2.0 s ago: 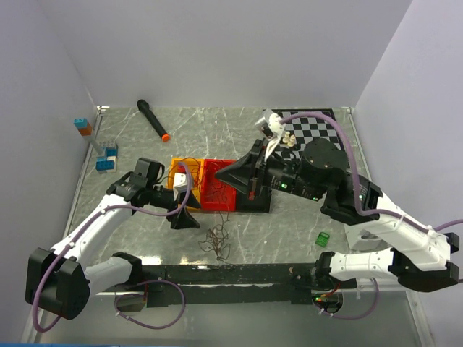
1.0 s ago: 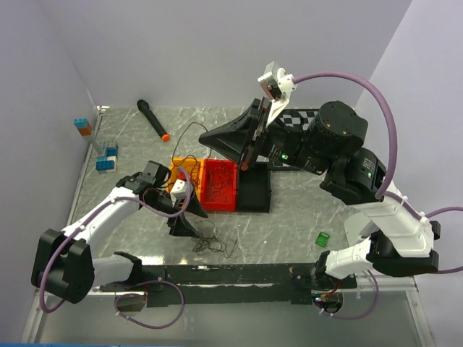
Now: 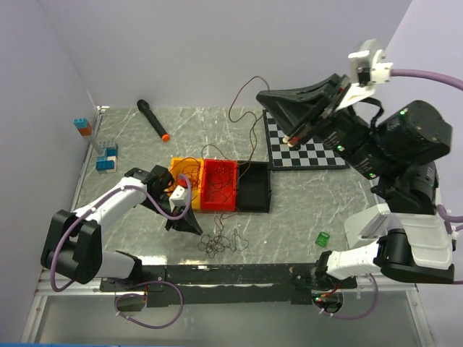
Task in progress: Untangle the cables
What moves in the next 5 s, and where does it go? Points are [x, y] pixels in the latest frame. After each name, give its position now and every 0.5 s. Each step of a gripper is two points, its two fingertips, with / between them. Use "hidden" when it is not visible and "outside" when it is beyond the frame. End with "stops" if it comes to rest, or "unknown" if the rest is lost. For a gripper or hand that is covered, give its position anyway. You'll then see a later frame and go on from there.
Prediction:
thin brown cable: [242, 135] [232, 130] [229, 128] [235, 131] [240, 131] [244, 131] [249, 137] [252, 140] [252, 143] [256, 144] [259, 143]
thin brown cable: [221, 241] [227, 236] [225, 232] [226, 234] [224, 233] stops
thin black cable: [218, 244] [223, 237] [223, 233] [224, 235] [222, 234] stops
robot's left gripper: [202, 232]/[202, 233] [218, 223]/[205, 242] [219, 231]/[219, 231] [218, 232]/[218, 232] [210, 224]/[210, 224] [209, 210]/[209, 211] [204, 213]/[204, 213] stops
robot's right gripper: [258, 92]/[258, 92] [244, 89]/[244, 89] [241, 89]/[241, 89] [260, 85]/[260, 85] [352, 70]/[352, 70] [257, 112]/[257, 112] [261, 108]/[261, 108] [264, 111]/[264, 111] [265, 116]/[265, 116] [269, 114]/[269, 114] [278, 95]/[278, 95]

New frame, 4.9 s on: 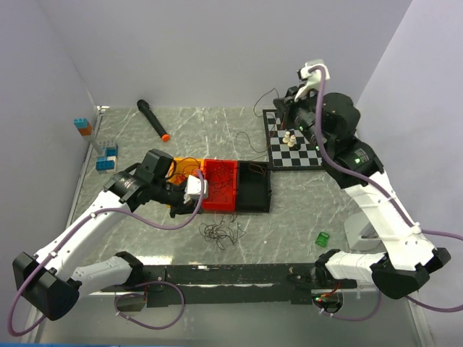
thin brown cable: [259, 141] [259, 153] [260, 164] [256, 170] [253, 179] [252, 185] [252, 185] hidden [252, 185] [252, 185] hidden
thin brown cable: [222, 231] [222, 231] [222, 231] [222, 231] [222, 231] [222, 231] [222, 231] [222, 231] [222, 231] [220, 228] [216, 219]
thin black cable: [219, 233] [219, 233] [219, 233] [219, 233] [219, 233] [219, 233] [219, 233] [219, 233] [219, 232] [218, 230] [215, 223]
robot's left gripper: [203, 212]/[203, 212] [203, 212]/[203, 212] [203, 212]/[203, 212] [203, 212]/[203, 212] [202, 212]/[202, 212] [202, 211]/[202, 213] [203, 212]/[203, 215] [202, 215]/[202, 219] [201, 216]/[201, 220] [201, 217]/[200, 221] [205, 211]/[205, 219]
robot's right gripper: [275, 100]/[275, 100] [276, 104]/[276, 104] [277, 137]/[277, 137] [269, 146]/[269, 146] [260, 158]/[260, 158] [256, 174]/[256, 174] [246, 169]/[261, 167] [234, 216]/[249, 209] [225, 220]/[237, 214] [228, 213]/[228, 213] [223, 198]/[223, 198]

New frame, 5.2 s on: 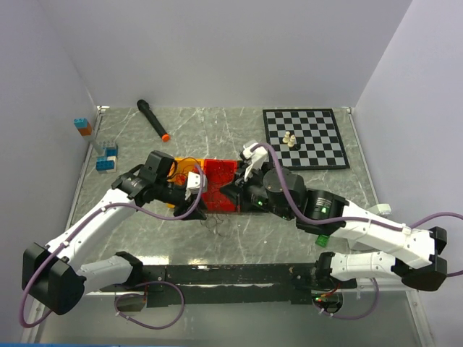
thin brown cable: [215, 215] [212, 201] [208, 226] [198, 229] [195, 229] [194, 229] [197, 225] [206, 211] [208, 201] [208, 196] [213, 163]
thin black cable: [213, 220] [210, 208] [205, 230] [186, 238] [185, 237] [185, 237] [186, 237] [189, 236] [194, 236] [196, 235] [216, 229]
robot's left gripper: [207, 210]/[207, 218] [207, 217]/[207, 217] [202, 220]/[202, 220] [201, 209]/[201, 209] [198, 208]/[198, 208] [197, 208]/[197, 208] [197, 208]/[197, 208] [198, 197]/[198, 207] [202, 188]/[205, 206] [207, 192]/[206, 211] [200, 210]/[199, 232]
robot's right gripper: [220, 189]/[220, 189] [219, 184]/[219, 184] [239, 165]/[239, 165] [224, 194]/[236, 183] [207, 211]/[218, 195] [203, 218]/[213, 204] [208, 210]/[208, 210] [223, 201]/[223, 201] [217, 196]/[217, 196] [212, 193]/[212, 193] [216, 170]/[216, 170]

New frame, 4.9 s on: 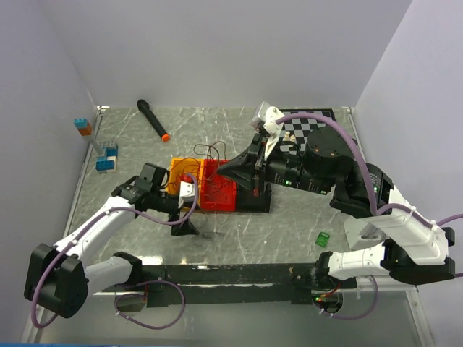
thin brown cable: [212, 163] [213, 162] [210, 161] [210, 156] [238, 137] [275, 124] [248, 144] [254, 149] [253, 162] [253, 173] [252, 181]
thin black cable: [212, 228] [224, 231] [221, 231] [218, 234] [213, 236] [205, 223] [212, 156] [212, 154] [212, 154] [212, 149] [215, 145]
robot's left gripper: [200, 210]/[199, 232] [207, 208]/[206, 230] [216, 207]/[210, 229] [215, 216]/[215, 216] [204, 220]/[204, 220] [197, 204]/[197, 204] [203, 158]/[203, 158] [204, 158]/[204, 158] [204, 159]/[204, 159] [206, 155]/[206, 155] [210, 146]/[210, 146]
robot's right gripper: [216, 169]/[216, 169] [215, 170]/[215, 170] [211, 171]/[211, 171] [208, 167]/[208, 167] [246, 137]/[246, 137] [256, 136]/[256, 136] [252, 153]/[252, 153] [257, 152]/[257, 152] [252, 159]/[252, 159] [252, 180]/[252, 180] [245, 187]/[257, 185]

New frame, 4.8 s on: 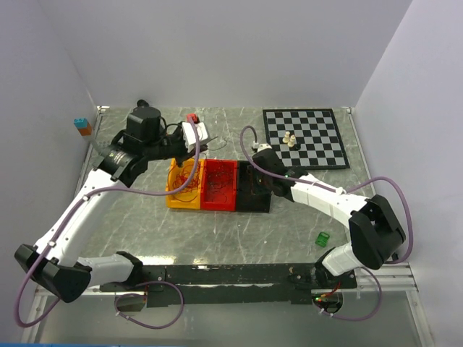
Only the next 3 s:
thin black cable: [213, 145] [219, 146] [220, 166] [219, 181] [218, 187] stops
robot's left gripper: [207, 148]/[207, 148] [212, 149]/[212, 149] [214, 164]/[214, 164] [216, 173]/[217, 174] [218, 181]/[221, 187] [221, 147]/[232, 168] [191, 147]/[207, 165]
robot's right gripper: [252, 188]/[252, 188] [244, 180]/[260, 179] [257, 165]/[272, 164] [260, 164]/[275, 164] [260, 163]/[275, 163] [258, 164]/[275, 164] [256, 170]/[278, 168]

